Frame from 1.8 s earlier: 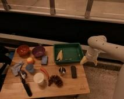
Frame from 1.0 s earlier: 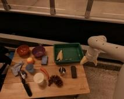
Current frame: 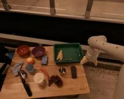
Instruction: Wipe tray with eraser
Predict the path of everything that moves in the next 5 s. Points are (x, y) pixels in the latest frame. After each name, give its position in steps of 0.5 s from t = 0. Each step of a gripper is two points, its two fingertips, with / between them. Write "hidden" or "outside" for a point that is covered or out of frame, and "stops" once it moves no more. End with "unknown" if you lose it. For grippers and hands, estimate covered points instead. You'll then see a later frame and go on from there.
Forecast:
black eraser: (74, 72) (74, 72) (74, 72) (74, 72) (74, 72) (74, 72) (74, 72) (74, 72) (75, 71) (80, 67) (81, 58)
robot's right gripper: (83, 64)/(96, 65) (82, 66)/(95, 65) (78, 69)/(91, 68) (72, 73)/(84, 71) (70, 73)/(82, 70) (70, 71)/(82, 69) (69, 71)/(80, 69) (70, 70)/(80, 69) (74, 70)/(77, 69) (81, 64)/(82, 64) (83, 55)/(84, 55)

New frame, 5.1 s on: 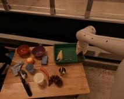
black eraser: (80, 56) (80, 56) (78, 54) (73, 51) (71, 49) (71, 49) (71, 50) (71, 51) (70, 51) (71, 50) (72, 49)
robot's right gripper: (81, 53)/(82, 53) (81, 53)/(82, 53) (78, 51)/(79, 51) (73, 48)/(73, 48) (72, 46)/(72, 46) (72, 46)/(73, 46) (72, 48)/(73, 48) (74, 50)/(74, 50) (71, 48)/(72, 48) (71, 50)/(72, 50) (74, 47)/(75, 47)

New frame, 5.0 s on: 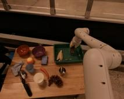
black eraser: (72, 49) (71, 48) (70, 52) (70, 53) (69, 50) (68, 50) (69, 53) (69, 49) (68, 49) (66, 54) (68, 54)
robot's right gripper: (74, 47)/(75, 47) (73, 46)/(73, 46) (71, 51)/(71, 51) (72, 51)/(73, 51) (72, 46)/(72, 46) (68, 49)/(69, 49) (69, 51)/(70, 51) (70, 46)/(71, 46) (69, 45)/(70, 45) (66, 51)/(67, 51) (69, 51)/(69, 51)

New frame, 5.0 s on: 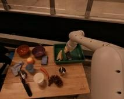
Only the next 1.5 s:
black eraser: (68, 54) (69, 49) (67, 51) (66, 55)
robot's right gripper: (69, 51)/(69, 51) (69, 46)/(70, 46) (67, 48)/(68, 48) (66, 53)/(67, 53)

